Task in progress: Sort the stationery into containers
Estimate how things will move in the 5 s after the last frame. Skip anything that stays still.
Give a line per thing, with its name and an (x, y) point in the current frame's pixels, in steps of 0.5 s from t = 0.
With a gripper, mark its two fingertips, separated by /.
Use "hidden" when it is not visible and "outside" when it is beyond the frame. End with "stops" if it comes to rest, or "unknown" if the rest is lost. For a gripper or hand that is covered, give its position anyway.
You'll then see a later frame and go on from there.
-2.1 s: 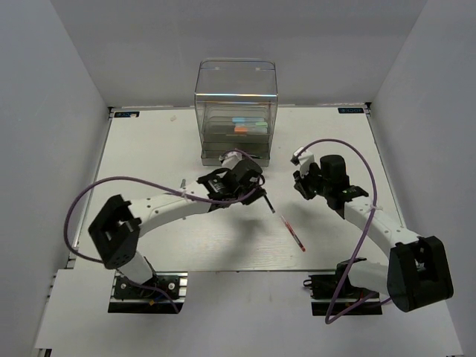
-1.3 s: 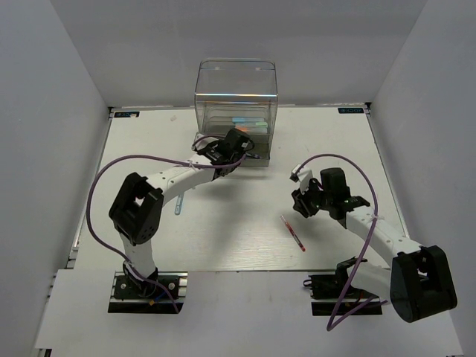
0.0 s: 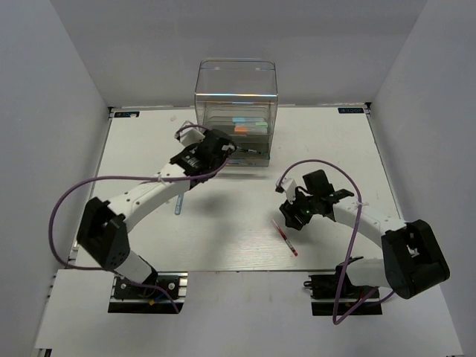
red pen: (285, 237) (285, 237) (288, 232) (287, 210) hidden hidden hidden hidden hidden hidden hidden
clear middle drawer: (236, 149) (236, 149) (236, 149) (236, 149) (236, 149) (236, 149) (236, 149) (236, 149) (236, 143) (237, 134) (238, 133)
robot's left gripper: (214, 160)/(225, 148) (185, 189)/(203, 175) (178, 197)/(199, 186) (177, 204)/(198, 194) (176, 202)/(197, 192) (177, 201)/(196, 192) (178, 200)/(195, 191) (190, 193)/(190, 193) (193, 190)/(193, 190) (199, 188)/(199, 188) (222, 174)/(228, 167)
robot's right gripper: (286, 224)/(292, 214) (279, 232)/(284, 221) (280, 228)/(282, 225) (282, 215)/(283, 214) (248, 159)/(248, 157) (237, 155)/(237, 154) (236, 153)/(236, 147) (232, 166)/(232, 166) (239, 160)/(239, 160) (242, 143)/(242, 143) (242, 161)/(246, 150)

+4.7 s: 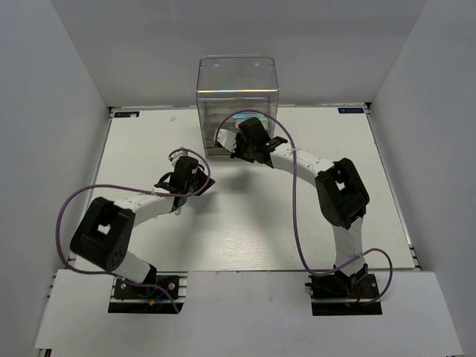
light blue utility knife: (181, 197) (181, 197) (181, 197) (181, 197) (181, 197) (181, 197) hidden (181, 197) (181, 197) (183, 194) (206, 189)
clear bottom drawer: (238, 141) (238, 141) (238, 140) (238, 140) (238, 147) (237, 153) stops
robot's left gripper: (213, 181)/(213, 181) (228, 168)/(232, 159) (232, 151)/(234, 145) (235, 148)/(235, 147) (235, 157)/(235, 156) (234, 172)/(238, 162) (233, 170)/(233, 170) (198, 188)/(211, 180) (172, 198)/(190, 193) (181, 197)/(183, 196) (205, 186)/(206, 186)
robot's right gripper: (242, 152)/(242, 152) (253, 165)/(255, 160) (266, 169)/(268, 167) (268, 168)/(269, 167) (267, 169)/(269, 166) (266, 170)/(270, 163) (268, 172)/(271, 167) (271, 182)/(271, 182) (274, 193)/(274, 193) (274, 193)/(274, 192) (270, 198)/(280, 186)

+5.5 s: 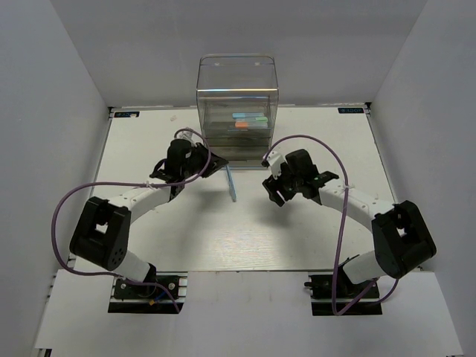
light blue utility knife: (231, 183) (240, 185) (241, 185) (241, 186) (241, 188) hidden hidden hidden hidden hidden hidden
clear bottom drawer: (237, 153) (237, 153) (237, 153) (237, 153) (237, 153) (237, 153) (237, 153) (237, 153) (237, 153) (237, 148) (238, 141)
robot's left gripper: (226, 162)/(227, 162) (232, 146)/(233, 145) (219, 169)/(224, 162) (200, 191)/(209, 181) (197, 194)/(207, 183) (196, 199)/(206, 188) stops
robot's right gripper: (270, 198)/(281, 186) (273, 200)/(286, 185) (258, 192)/(267, 179) (243, 197)/(251, 184) (247, 191)/(248, 190) (250, 179)/(251, 177) (250, 156)/(250, 153) (249, 152)/(249, 151) (239, 162)/(239, 162) (243, 165)/(243, 165) (249, 150)/(249, 150)

